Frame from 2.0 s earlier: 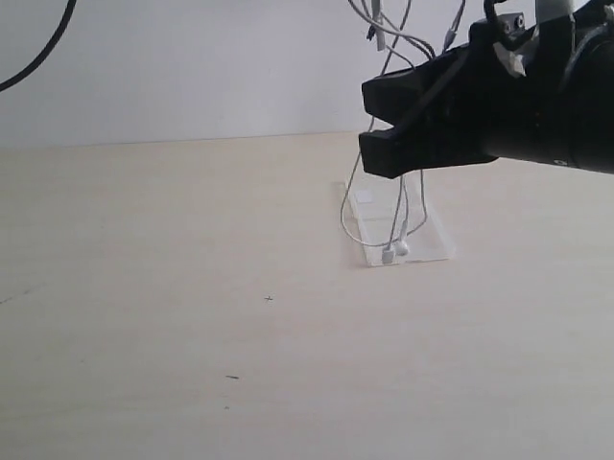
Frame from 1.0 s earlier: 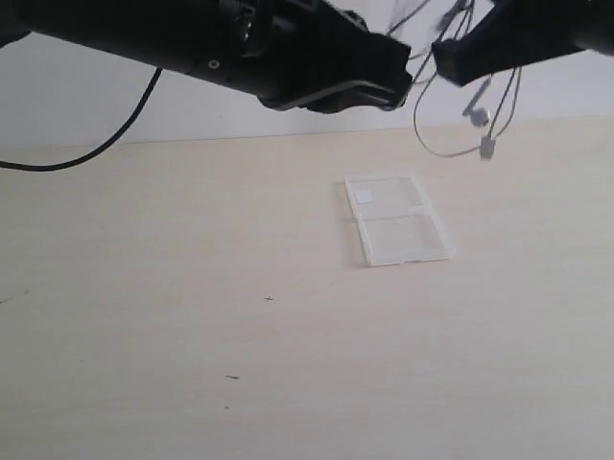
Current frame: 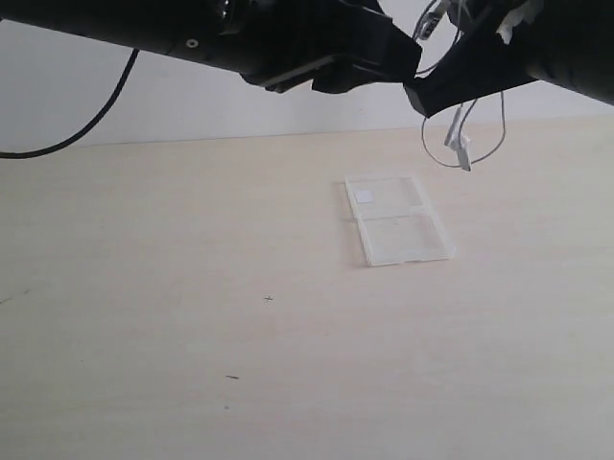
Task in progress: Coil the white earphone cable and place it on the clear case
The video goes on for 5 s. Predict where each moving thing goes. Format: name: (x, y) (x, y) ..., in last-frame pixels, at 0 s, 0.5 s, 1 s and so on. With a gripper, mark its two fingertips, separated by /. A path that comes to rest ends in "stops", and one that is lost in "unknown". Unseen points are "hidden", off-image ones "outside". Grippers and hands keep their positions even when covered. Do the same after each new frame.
white earphone cable: (457, 79) (443, 77) (442, 78) (436, 81) (429, 83) (422, 86) (424, 99) (429, 116) (390, 82) (364, 116) (382, 151)
robot's left gripper: (325, 13)/(383, 14) outside outside (153, 78)/(154, 79) (124, 224)/(125, 224) (113, 238)/(114, 238) (109, 251)/(110, 251) stops
robot's right gripper: (449, 13)/(452, 11) (457, 14)/(461, 12) (462, 19)/(466, 17) (469, 17)/(473, 14) outside (464, 68)/(468, 67) (458, 47)/(461, 46) (445, 88)/(448, 86) (396, 51)/(399, 51) outside (371, 126)/(374, 126)

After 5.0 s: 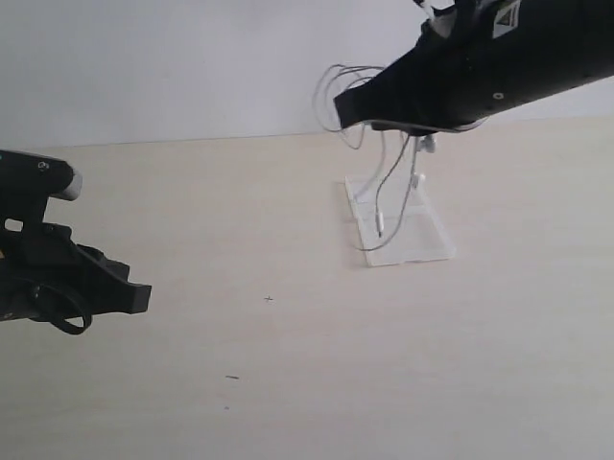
white earphone cable: (382, 151) (400, 149) (400, 147) (394, 163) (399, 191) (398, 203) (406, 216) (405, 222) (403, 223) (409, 218) (415, 214)
robot's left gripper: (109, 251)/(110, 251) (109, 253)/(110, 253) (111, 267)/(112, 268) (120, 283)/(121, 283) (121, 290)/(122, 290) (122, 290)/(122, 290) (122, 290)/(122, 290) (122, 290)/(122, 290) (122, 290)/(122, 290) (122, 294)/(122, 294) (122, 298)/(122, 299)
robot's right gripper: (371, 126)/(374, 126) (407, 110)/(410, 109) (425, 112)/(427, 112) (402, 131)/(404, 130) (416, 184)/(418, 183) (407, 194)/(409, 194) (413, 222)/(416, 221) (413, 231)/(415, 231) (393, 237)/(437, 228) (396, 207)/(445, 197) (397, 181)/(447, 171)

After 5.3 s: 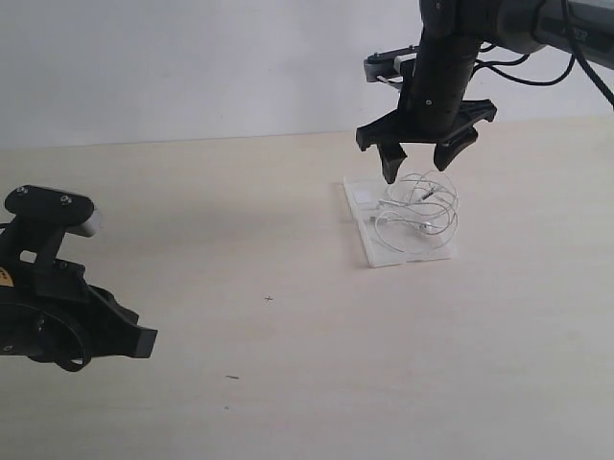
robot's left gripper: (122, 298)/(122, 299) (122, 299)/(122, 299) (121, 299)/(122, 299) (121, 299)/(122, 299) (121, 299)/(122, 299) (121, 299)/(122, 299) (121, 299)/(122, 299) (121, 299)/(122, 299) (121, 299)/(122, 299) (121, 299)/(122, 299) (118, 282)/(119, 283)
robot's right gripper: (397, 182)/(447, 172) (439, 119)/(442, 118) (606, 157)/(606, 157) outside outside outside outside stops

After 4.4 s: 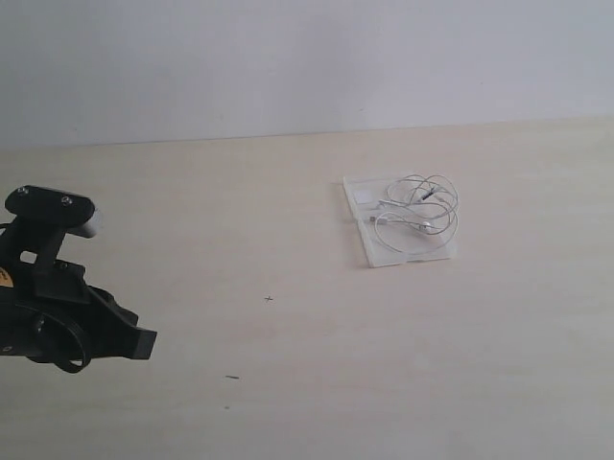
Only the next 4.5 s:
robot's left gripper: (121, 299)/(122, 299) (121, 297)/(122, 298) outside outside outside outside stops

